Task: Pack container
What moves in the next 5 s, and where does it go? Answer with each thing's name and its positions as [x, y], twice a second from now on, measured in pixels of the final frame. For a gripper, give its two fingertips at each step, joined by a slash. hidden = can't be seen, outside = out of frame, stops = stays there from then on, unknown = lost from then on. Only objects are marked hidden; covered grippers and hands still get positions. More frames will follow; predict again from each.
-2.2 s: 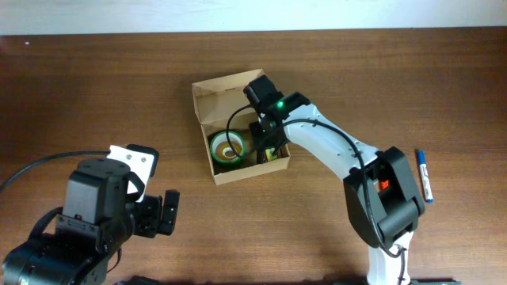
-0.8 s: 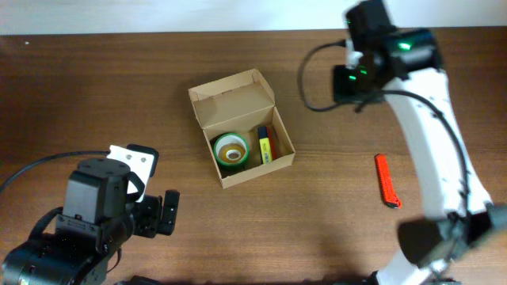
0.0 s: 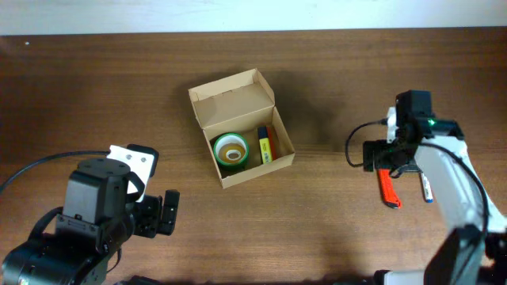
orange utility knife: [387, 181] [387, 181] [386, 181] [378, 181] [374, 180] [360, 159] [272, 109] [258, 132] [263, 135] [266, 138] [266, 149]
robot's right gripper: [369, 163]/[409, 164] [362, 174]/[398, 172] [362, 180]/[391, 180] [367, 178]/[380, 178] [371, 177]/[376, 178] [368, 153]/[372, 153] [255, 109]/[258, 107] [252, 128]/[255, 127] [264, 131]/[267, 130] [258, 138]/[259, 136] [259, 150]/[258, 147]

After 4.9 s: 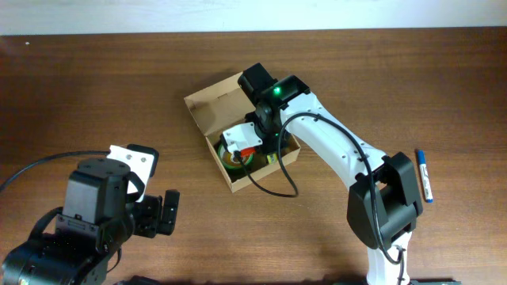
orange utility knife: [266, 147] [267, 158] [267, 162] stops
robot's right gripper: [258, 148]/[257, 146] [262, 156]/[260, 153] [258, 149]/[252, 141] [244, 136]/[264, 100] [372, 101]/[414, 102] [413, 113]/[456, 125] [424, 154]/[463, 170] [410, 169]/[444, 183] [409, 168]/[442, 182] [415, 170]/[429, 176] [422, 173]/[423, 173]

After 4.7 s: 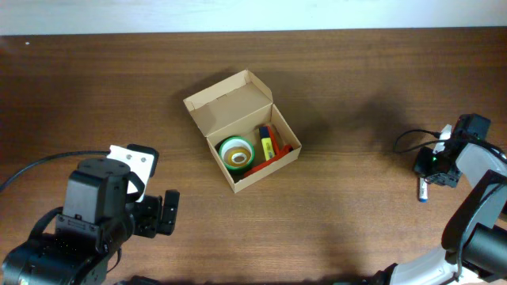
white marker with blue cap: [423, 176] [422, 176] [363, 130] [302, 119] hidden hidden hidden [257, 163] [257, 163] [258, 162] [255, 158]
robot's right gripper: [419, 172]/[426, 175] [422, 174]/[423, 174] [389, 108]/[389, 108] [279, 117]/[279, 116] [264, 146]/[264, 146] [256, 154]/[256, 154] [260, 165]/[250, 149] [254, 138]/[255, 90] [271, 111]/[303, 92] [283, 126]/[291, 122] [288, 125]/[288, 125]

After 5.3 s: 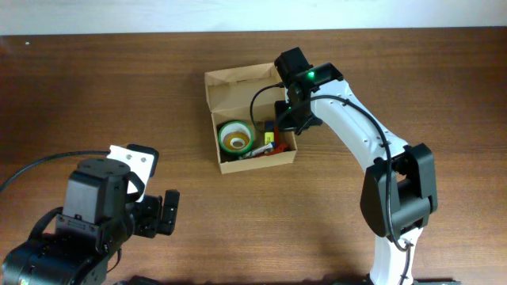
cardboard box with hinged lid: [250, 118] [253, 115] [253, 114] [253, 114] [253, 112] [252, 109] [251, 106] [251, 118] [253, 134] stops
robot's left gripper: [123, 184]/[176, 195] [123, 184]/[176, 195] [122, 190]/[174, 201] [148, 133]/[197, 142] [183, 79]/[198, 75] [212, 88]/[212, 88] [230, 71]/[230, 71] [226, 51]/[226, 51] [224, 94]/[224, 94] [224, 137]/[224, 137] [224, 159]/[224, 159]
robot's right gripper: [291, 127]/[291, 127] [279, 136]/[315, 138] [302, 140]/[346, 142] [297, 127]/[340, 127] [314, 84]/[331, 86] [303, 95]/[303, 95] [279, 86]/[279, 86] [280, 66]/[280, 66] [290, 111]/[290, 111] [284, 130]/[284, 130] [284, 148]/[284, 148]

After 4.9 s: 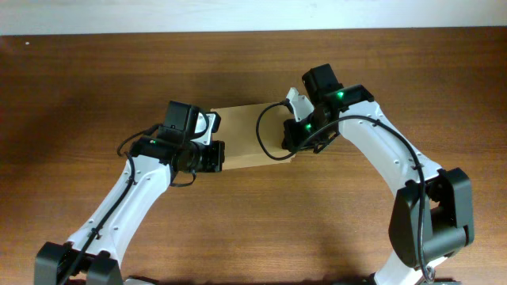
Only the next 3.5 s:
robot's left gripper: [224, 159]/[224, 159] [198, 165]/[198, 165] [165, 184]/[208, 196] [132, 184]/[182, 195] [153, 184]/[193, 195] [157, 184]/[197, 197] stops
robot's right gripper: [284, 147]/[284, 147] [329, 149]/[329, 149] [341, 216]/[382, 196] [341, 216]/[382, 196] [341, 216]/[382, 196] [349, 227]/[390, 204] [349, 216]/[392, 195] [330, 198]/[369, 184]

